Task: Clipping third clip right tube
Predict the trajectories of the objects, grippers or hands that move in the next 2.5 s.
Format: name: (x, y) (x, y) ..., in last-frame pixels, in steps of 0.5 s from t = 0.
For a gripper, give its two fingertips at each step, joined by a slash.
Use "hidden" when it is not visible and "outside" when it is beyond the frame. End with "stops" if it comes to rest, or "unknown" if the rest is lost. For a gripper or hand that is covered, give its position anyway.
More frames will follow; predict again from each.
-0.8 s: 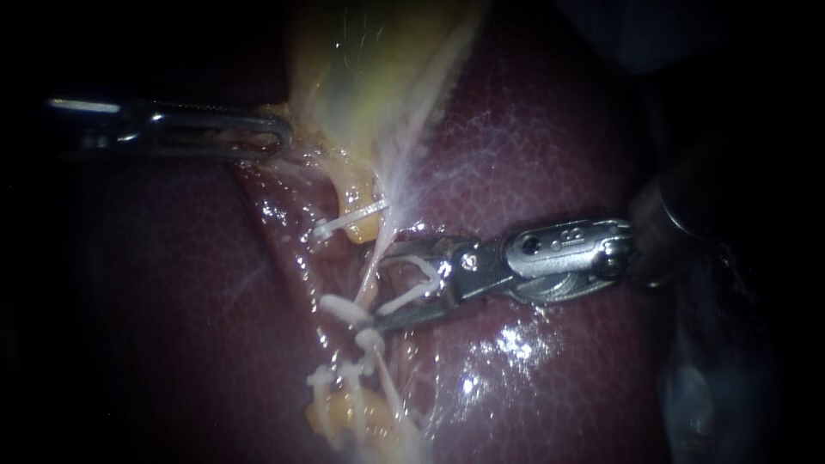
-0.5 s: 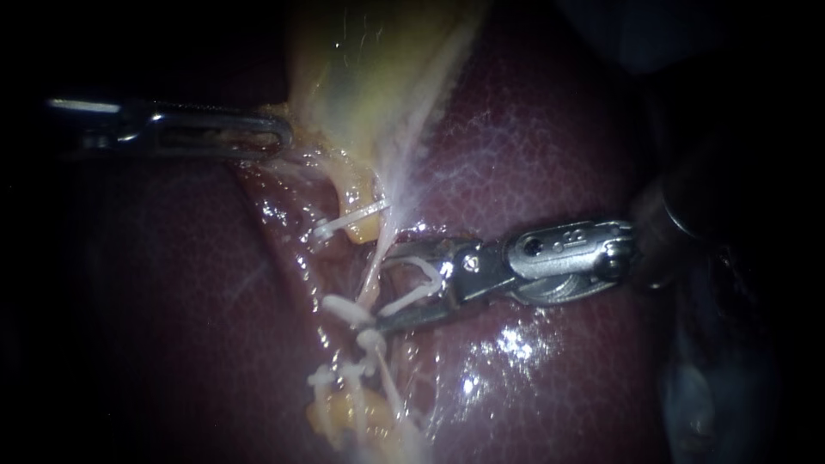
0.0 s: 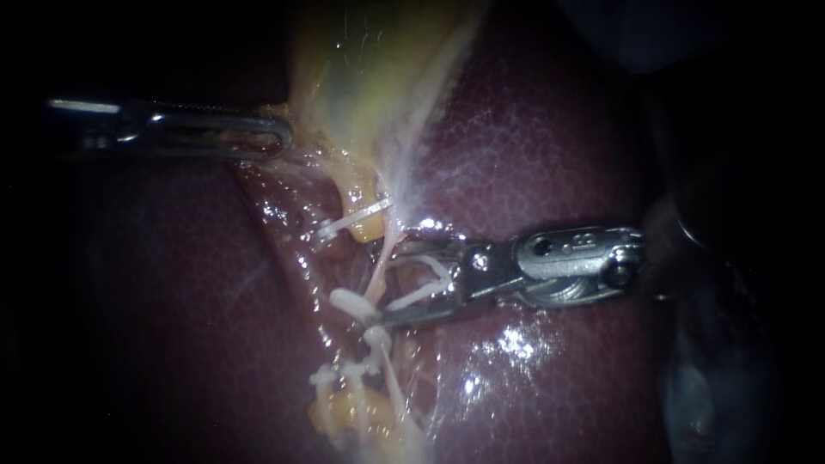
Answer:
white surgical clip: (423, 280) (430, 269) (429, 261) (402, 260) (397, 242) (393, 232)
thin pale pink tube: (378, 313) (393, 315) (404, 316) (402, 315) (405, 312) (407, 311)
right gripper: (383, 256)/(378, 322) (391, 254)/(385, 304) (391, 251)/(385, 289) (362, 245)/(364, 289) (359, 234)/(361, 269) (357, 227)/(358, 256)

